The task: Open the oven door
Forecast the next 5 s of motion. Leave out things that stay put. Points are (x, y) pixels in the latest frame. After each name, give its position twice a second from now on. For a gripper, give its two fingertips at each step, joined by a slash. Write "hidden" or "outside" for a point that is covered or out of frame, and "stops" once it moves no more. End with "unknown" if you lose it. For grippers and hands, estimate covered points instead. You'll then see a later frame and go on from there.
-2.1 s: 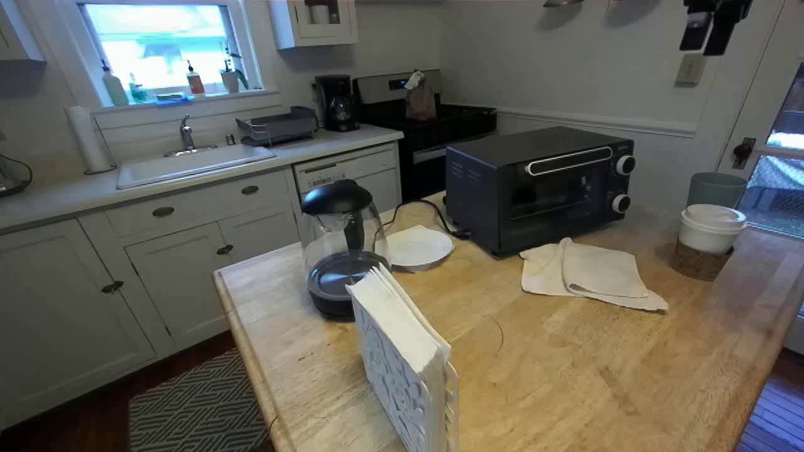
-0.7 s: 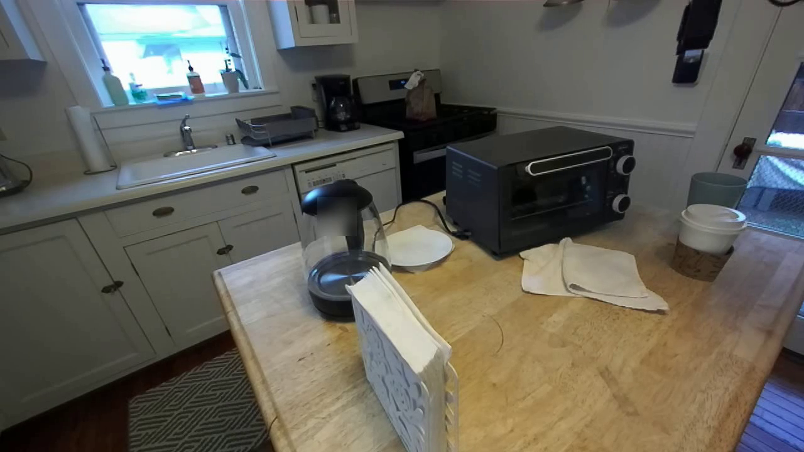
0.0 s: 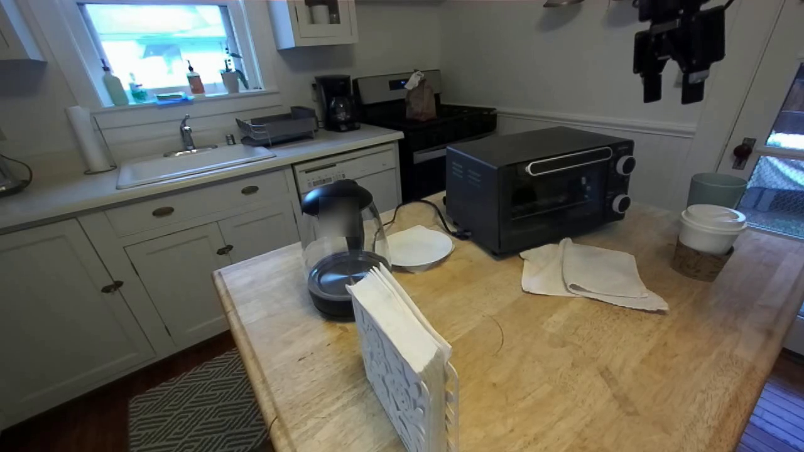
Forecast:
gripper: (655, 100)/(691, 102) (654, 100)/(694, 102) (632, 106)/(678, 109) (605, 146)/(643, 152) (583, 145)/(618, 151) (568, 156)/(604, 161) (589, 176)/(636, 176) (643, 191)/(710, 184) (628, 172)/(694, 172) (593, 149)/(636, 167) (579, 138)/(610, 161)

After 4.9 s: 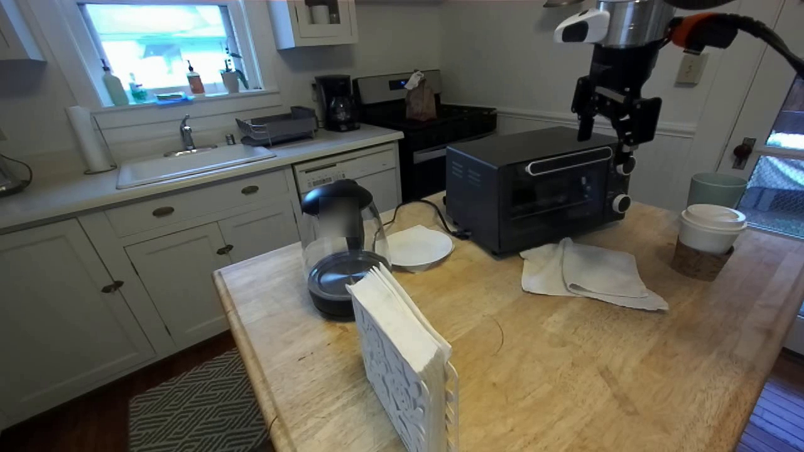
toaster oven door: (560, 192) (560, 192) (564, 196) (577, 210) (578, 211) (578, 211) (577, 210) (577, 210) (577, 210) (577, 210) (582, 220)
gripper: (584, 139)/(617, 162) (559, 153)/(585, 177) (558, 166)/(590, 189) (584, 210)/(634, 225) (581, 209)/(629, 229) (578, 197)/(623, 226) (573, 204)/(622, 235) (562, 165)/(601, 200) (578, 161)/(613, 193) (584, 171)/(616, 197) (593, 197)/(632, 216)

